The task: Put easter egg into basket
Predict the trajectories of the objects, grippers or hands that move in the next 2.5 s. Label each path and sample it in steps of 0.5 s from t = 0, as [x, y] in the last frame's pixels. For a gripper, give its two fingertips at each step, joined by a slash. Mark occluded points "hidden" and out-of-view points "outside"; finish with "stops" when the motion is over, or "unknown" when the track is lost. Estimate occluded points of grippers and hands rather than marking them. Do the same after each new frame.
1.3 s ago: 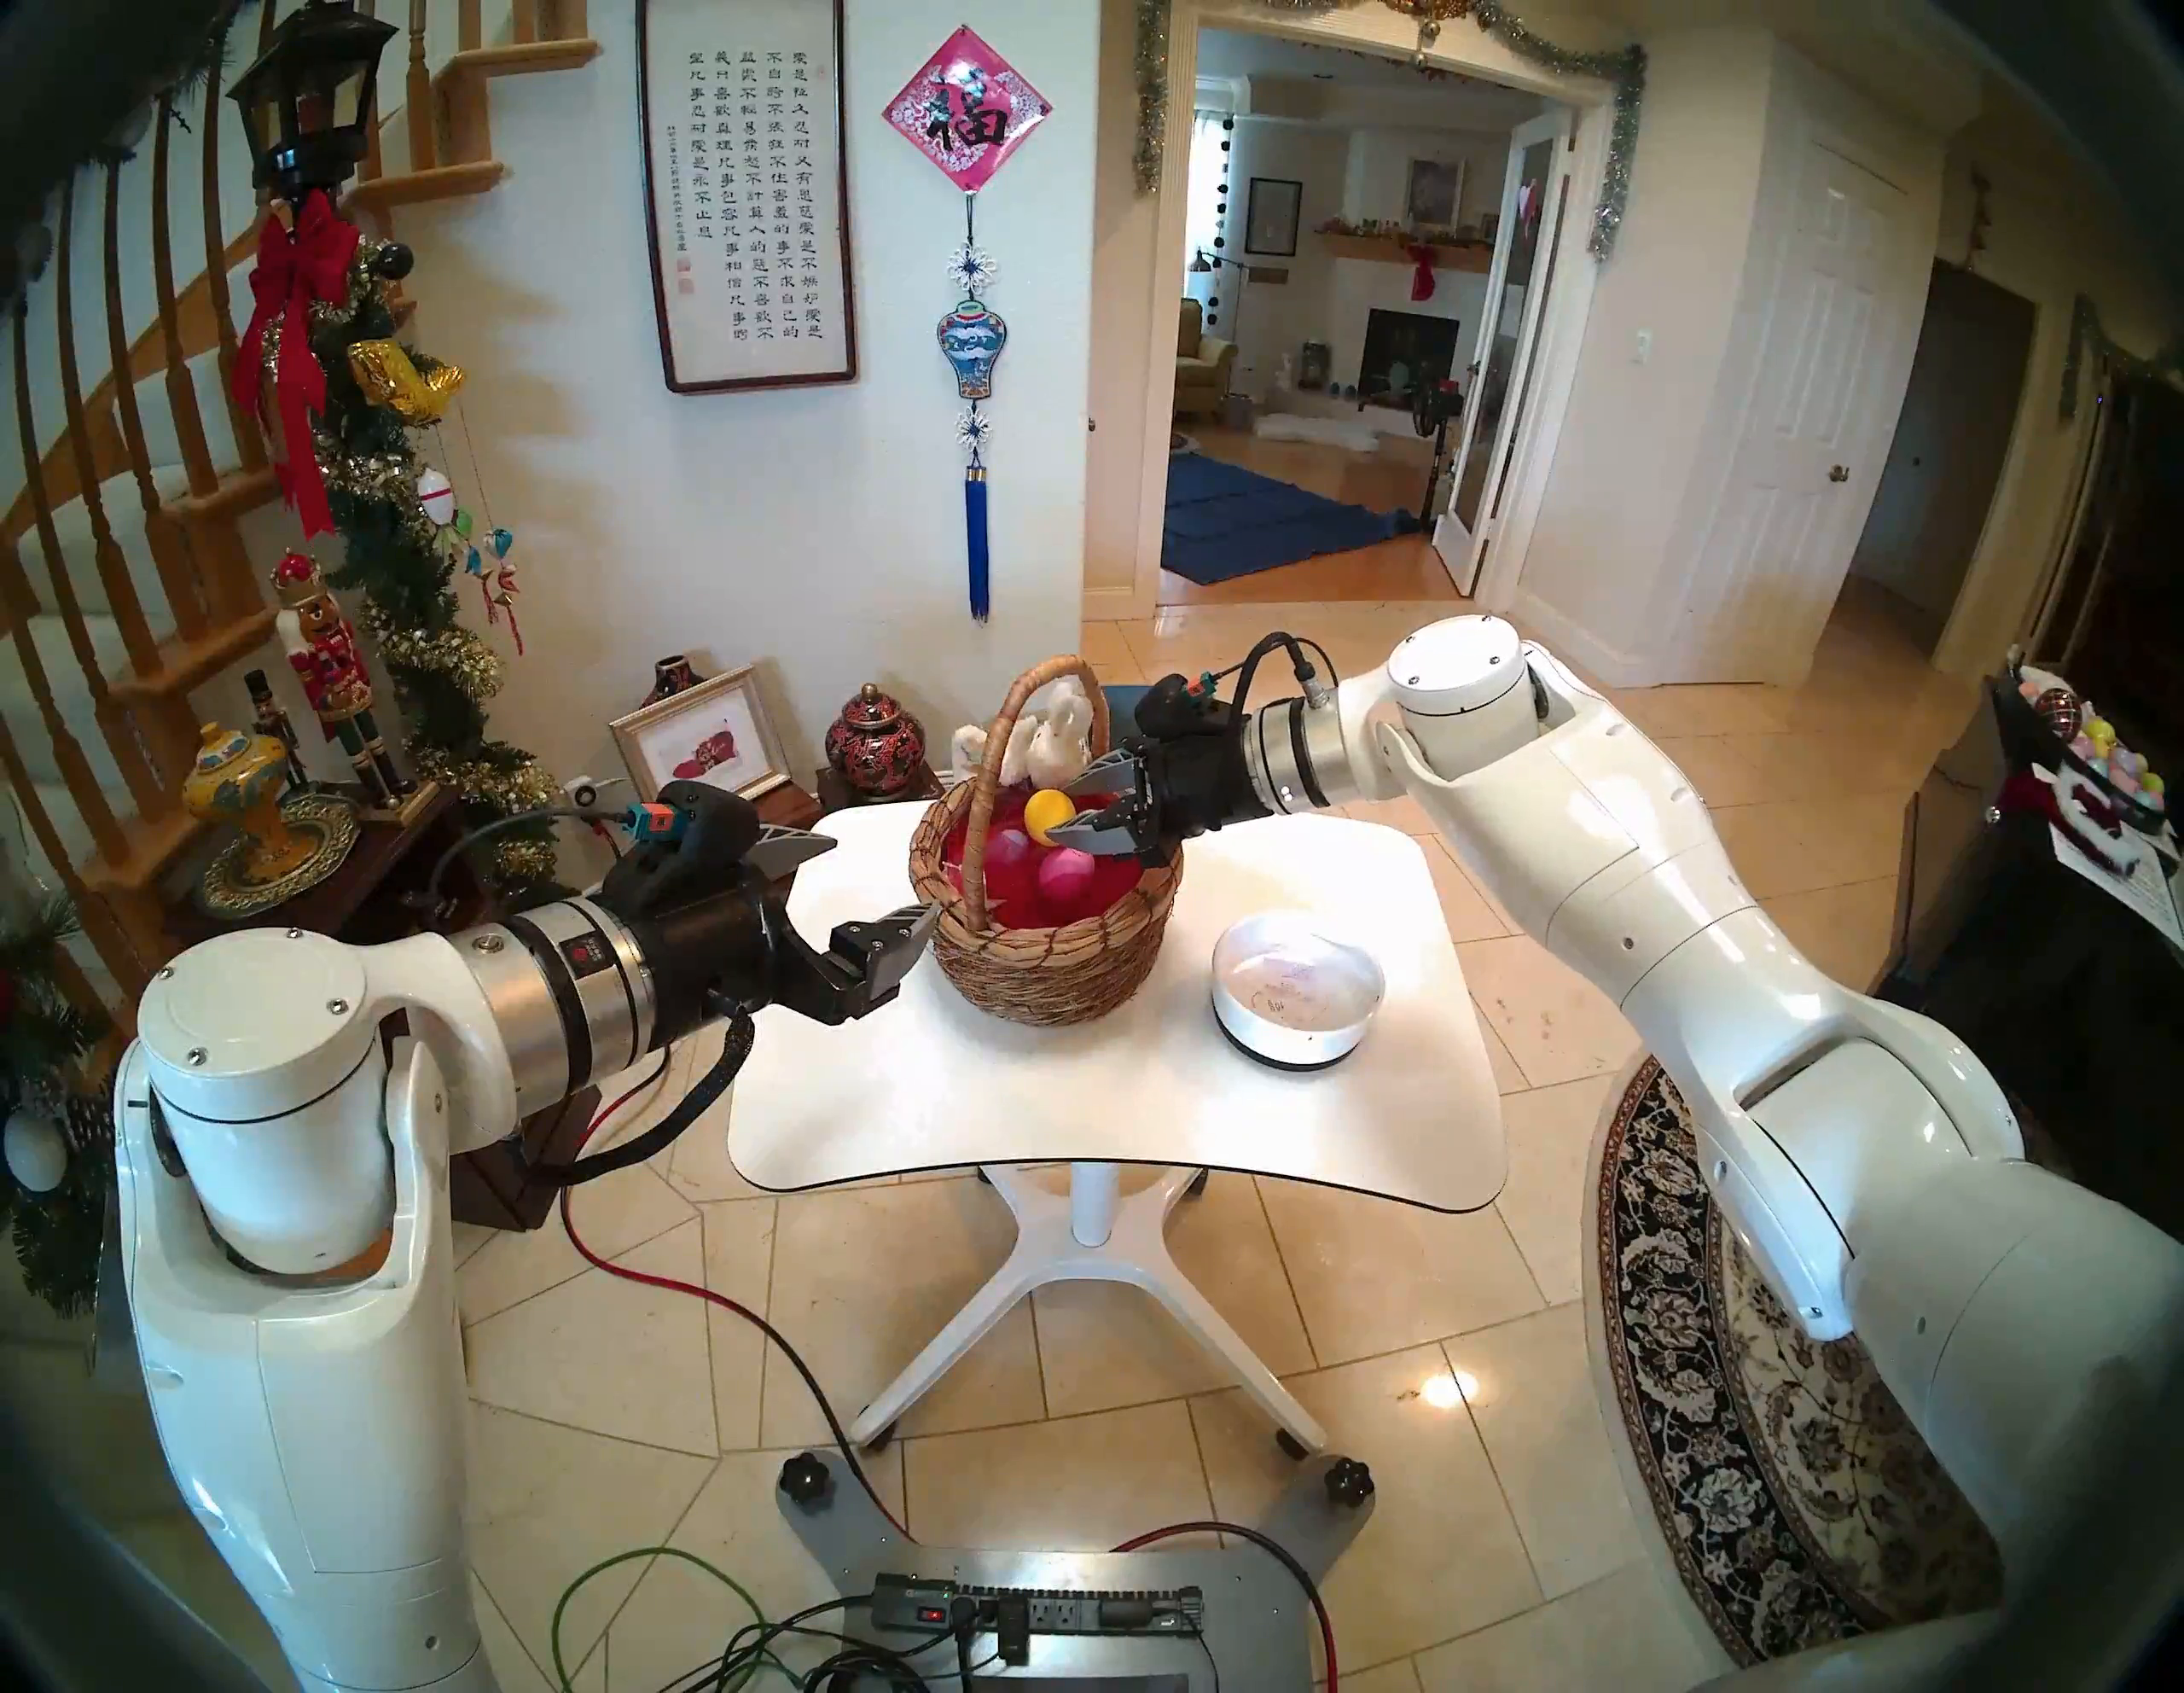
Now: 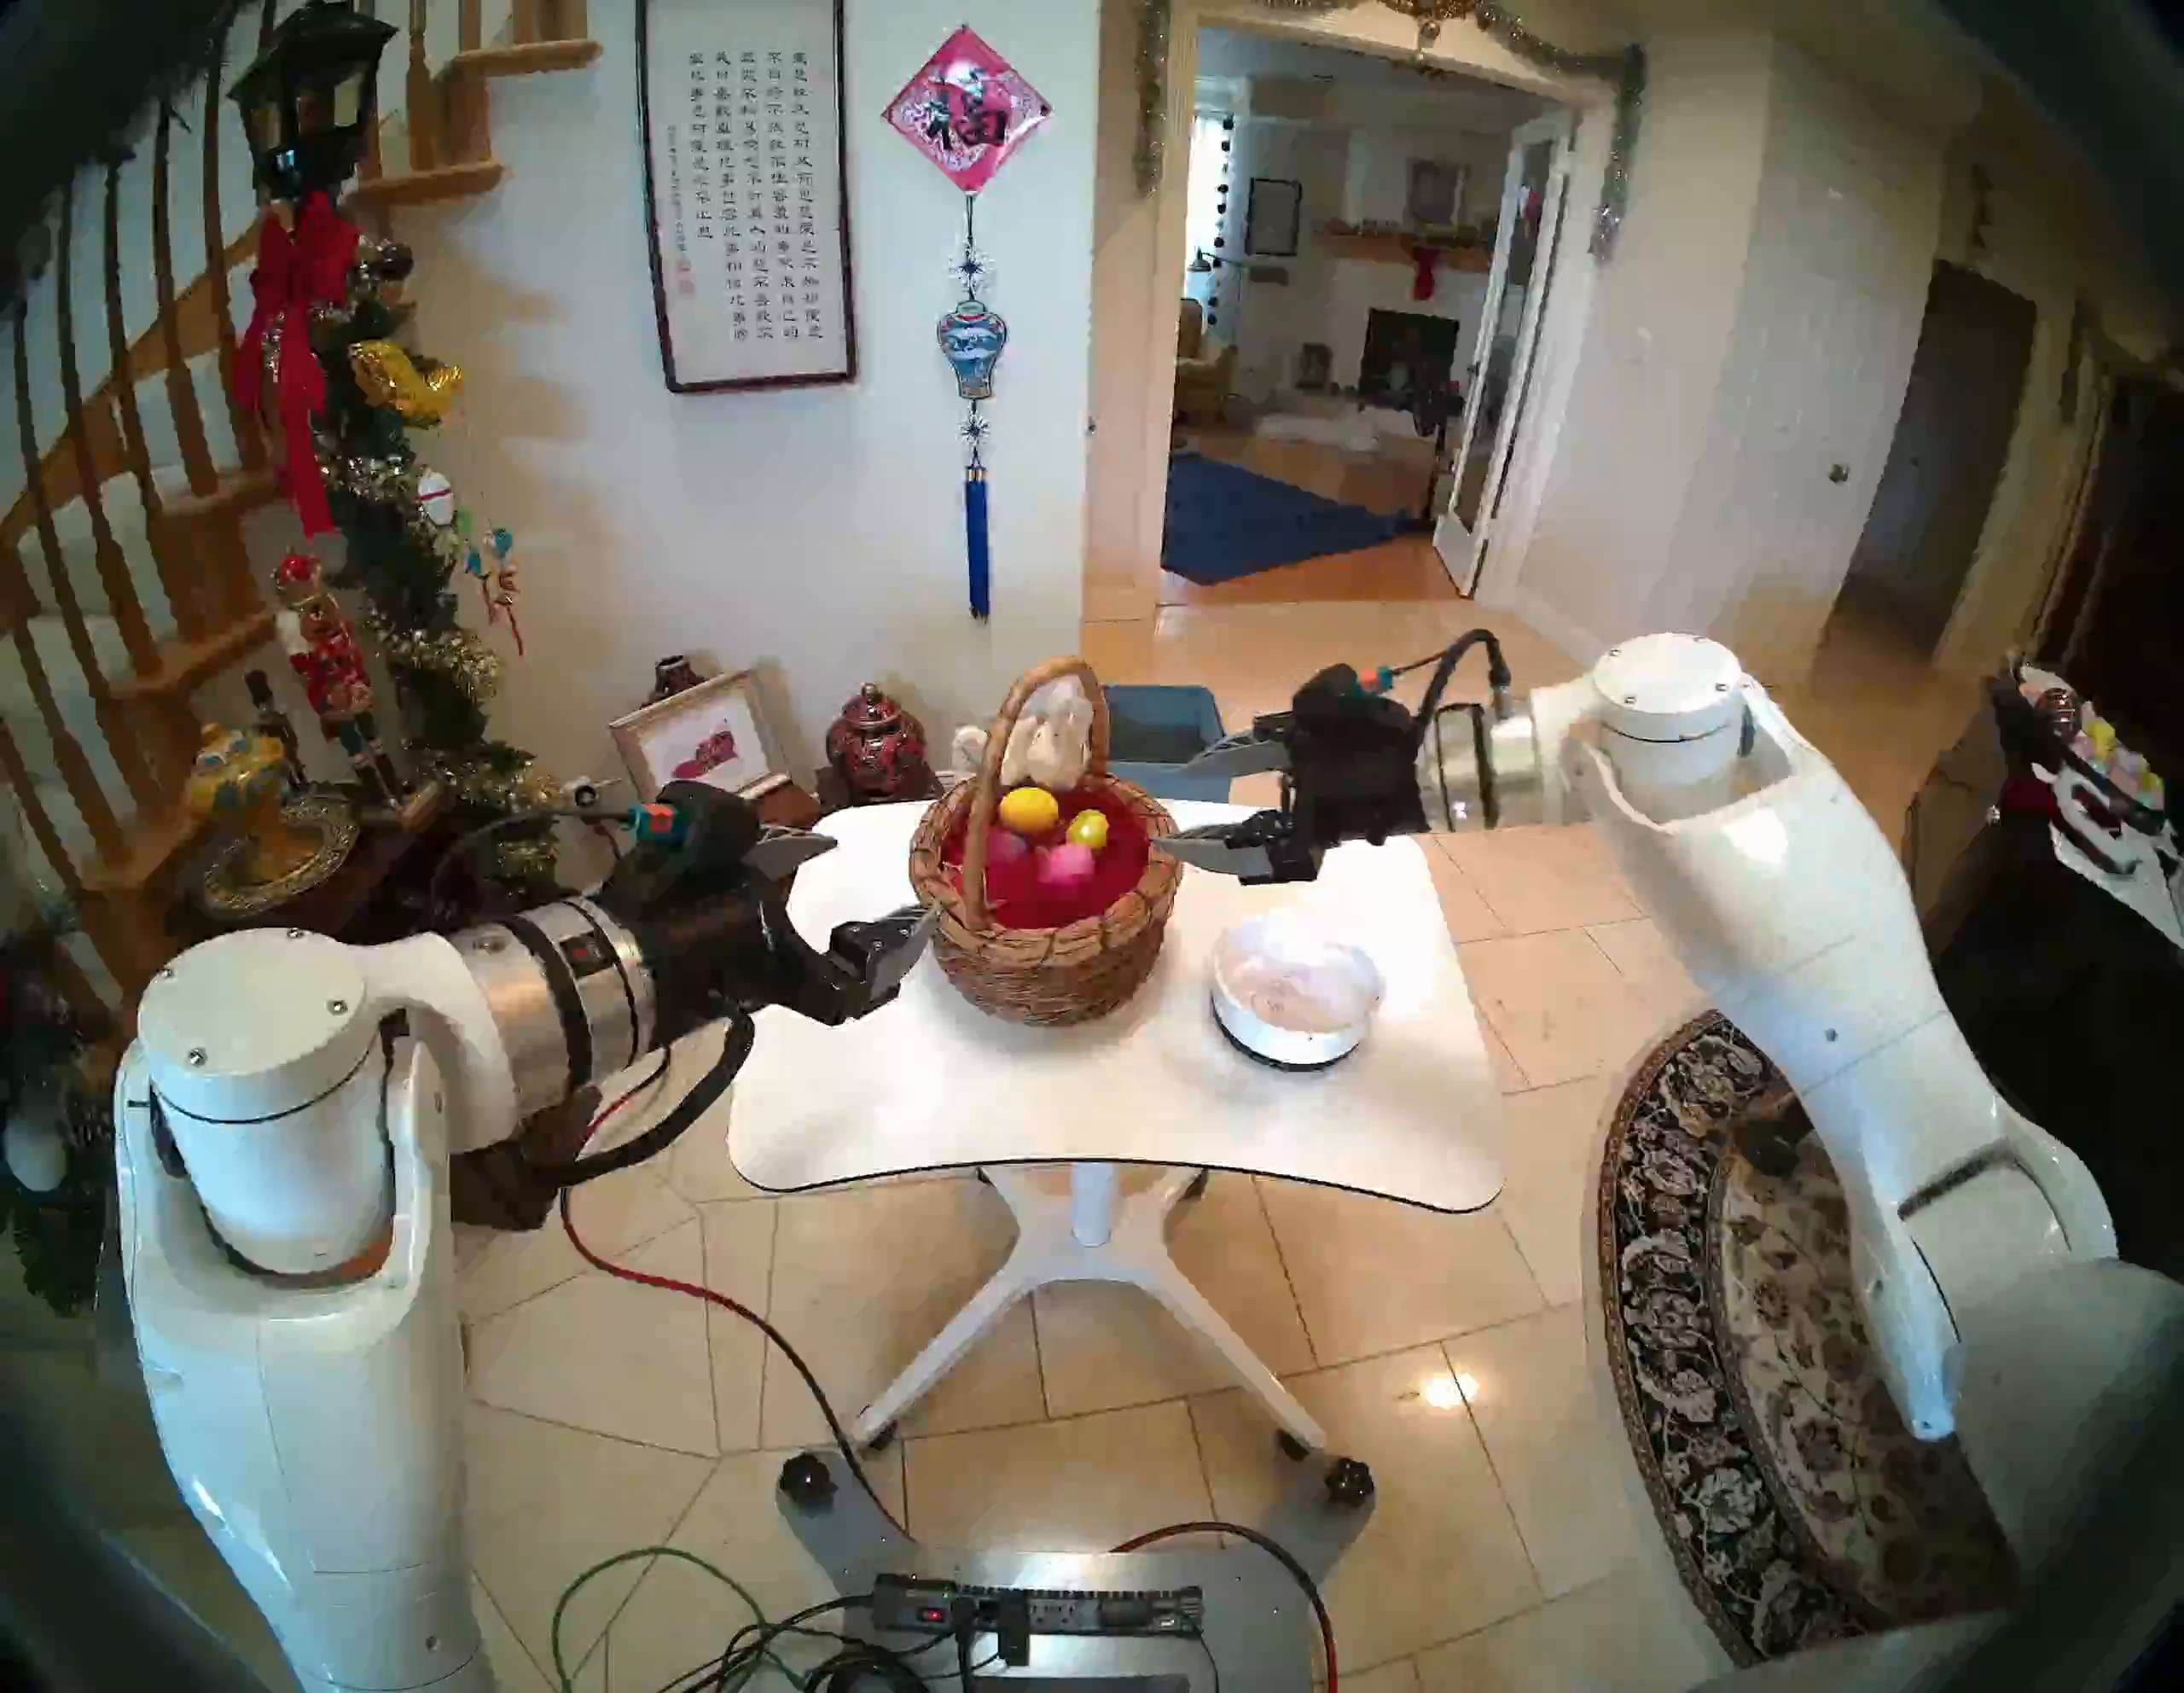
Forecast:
robot's right gripper: [1235, 768]/[1218, 834] [1331, 824]/[1311, 886] [1348, 841]/[1323, 899] [1353, 845]/[1326, 904] [1380, 835]/[1347, 906] [1386, 841]/[1351, 910]

